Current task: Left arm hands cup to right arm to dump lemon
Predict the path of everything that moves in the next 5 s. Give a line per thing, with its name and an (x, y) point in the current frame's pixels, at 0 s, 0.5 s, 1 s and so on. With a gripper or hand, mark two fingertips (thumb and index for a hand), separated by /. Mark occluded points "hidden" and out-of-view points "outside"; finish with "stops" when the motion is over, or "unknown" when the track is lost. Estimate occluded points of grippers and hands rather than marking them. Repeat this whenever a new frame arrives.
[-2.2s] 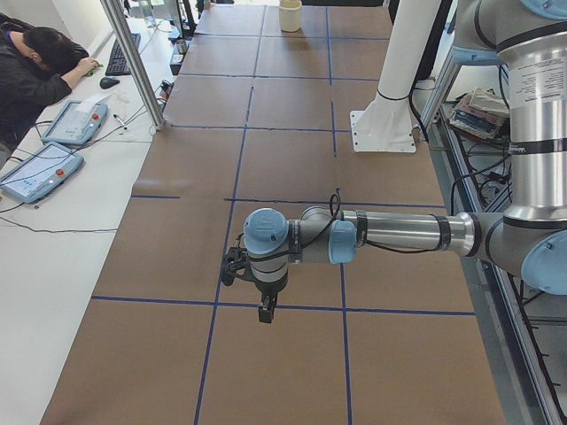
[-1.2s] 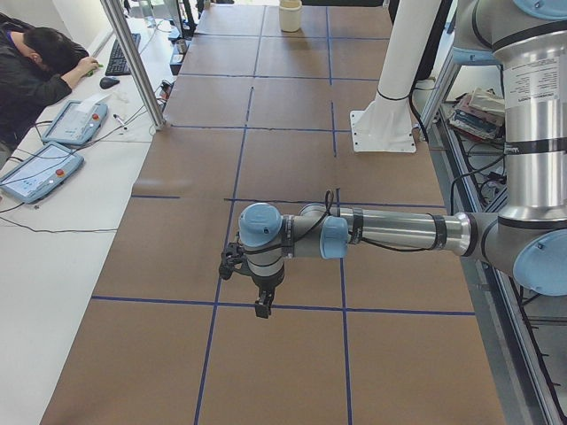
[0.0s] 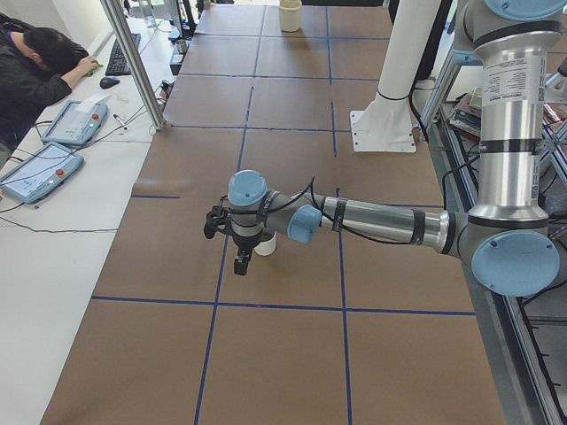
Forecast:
white mug: (262, 242) (262, 242) (262, 242) (262, 242) (259, 234) (254, 223) (251, 201) (250, 169) (249, 136) (251, 117) (256, 113)
hand on the left: (93, 60)/(99, 64) (92, 58)/(97, 61) (91, 57)/(97, 60) (91, 57)/(97, 59) (90, 58)/(96, 61) (89, 59)/(95, 63) (87, 60)/(94, 64) (85, 60)/(91, 64) (82, 60)/(89, 63) (78, 62)/(85, 64) (73, 65)/(79, 67)
robot's left gripper: (244, 271)/(252, 245) (253, 259)/(258, 234) (260, 260)/(265, 236) (260, 257)/(263, 235) (260, 245)/(260, 241) (257, 231)/(257, 230) (244, 198)/(244, 197) (239, 155)/(239, 154) (249, 128)/(249, 127) (259, 110)/(259, 109) (265, 102)/(265, 102)
robot's right gripper: outside outside outside outside outside outside outside (271, 11)/(262, 5) (264, 24)/(252, 20) (258, 47)/(245, 41) (271, 61)/(254, 56)

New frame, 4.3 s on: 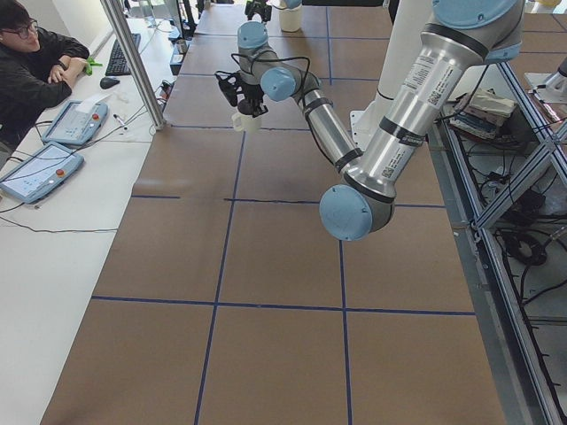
white mug: (249, 120) (254, 115) (258, 110) (263, 105) (264, 102) stops
hand on the left: (81, 60)/(88, 63) (75, 63)/(82, 66) (70, 67)/(77, 68) (65, 70)/(71, 71) stops
robot's left gripper: (255, 117)/(255, 116) (261, 105)/(261, 104) (267, 102)/(267, 101) (270, 99)/(270, 99) (272, 97)/(271, 96) stops
robot's right gripper: (261, 31)/(249, 28) (263, 57)/(248, 52) (280, 69)/(262, 63) (297, 82)/(279, 74) (295, 91)/(279, 82) (288, 98)/(272, 88) (276, 104)/(261, 93) (274, 107)/(259, 95) stops

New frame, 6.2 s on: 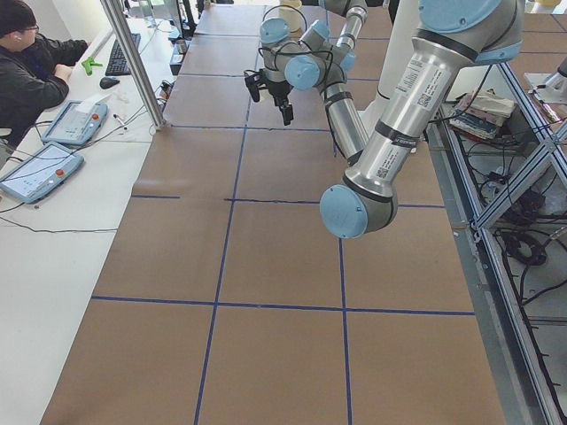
white mug: (265, 89) (267, 60) (268, 31) (276, 12) (287, 2) hidden hidden hidden hidden hidden hidden
hand on the left: (66, 66)/(73, 69) (65, 67)/(72, 69) (65, 68)/(72, 70) (62, 73)/(68, 75) (56, 83)/(61, 86) stops
robot's left gripper: (287, 125)/(278, 107) (287, 142)/(289, 126) (289, 147)/(293, 130) (285, 151)/(289, 134) stops
robot's right gripper: (273, 95)/(262, 86) (260, 70)/(253, 62) (270, 38)/(263, 31) (277, 15)/(270, 10) (289, 3)/(284, 0) outside outside outside outside outside outside

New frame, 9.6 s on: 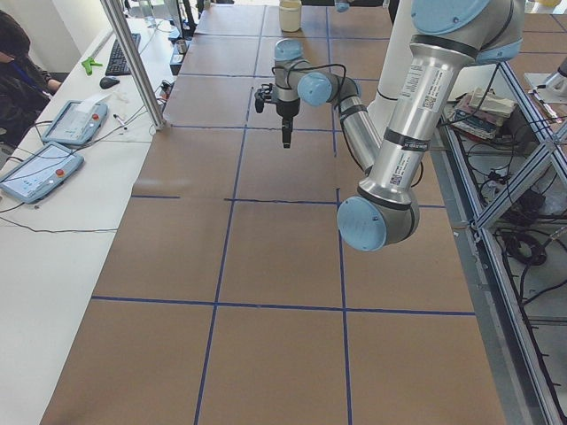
white mug: hidden hidden hidden (254, 22) (253, 47) (256, 68) (267, 81) (278, 94) (279, 98) stops
robot's left gripper: (287, 148)/(288, 131) (287, 148)/(288, 131) (287, 148)/(289, 131) (291, 139)/(293, 122) (291, 133)/(294, 116) (288, 127)/(287, 111) (283, 114)/(278, 97) (283, 105)/(274, 89) (281, 103)/(272, 88) (283, 104)/(274, 90) (287, 104)/(279, 90)
robot's right gripper: outside outside (270, 7)/(266, 3) (255, 28)/(249, 25) (248, 57)/(243, 51) (265, 84)/(257, 75) (279, 102)/(270, 92) (286, 106)/(278, 96) (286, 108)/(278, 97) stops

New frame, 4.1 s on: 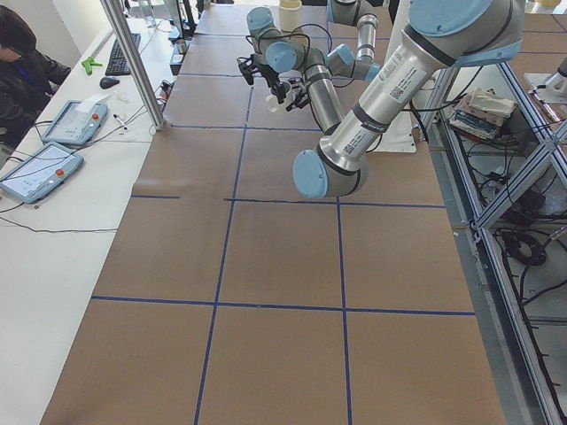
robot's left gripper: (281, 103)/(272, 88) (284, 104)/(275, 90) (289, 105)/(280, 91) (288, 105)/(282, 95) (287, 103)/(285, 99) stops

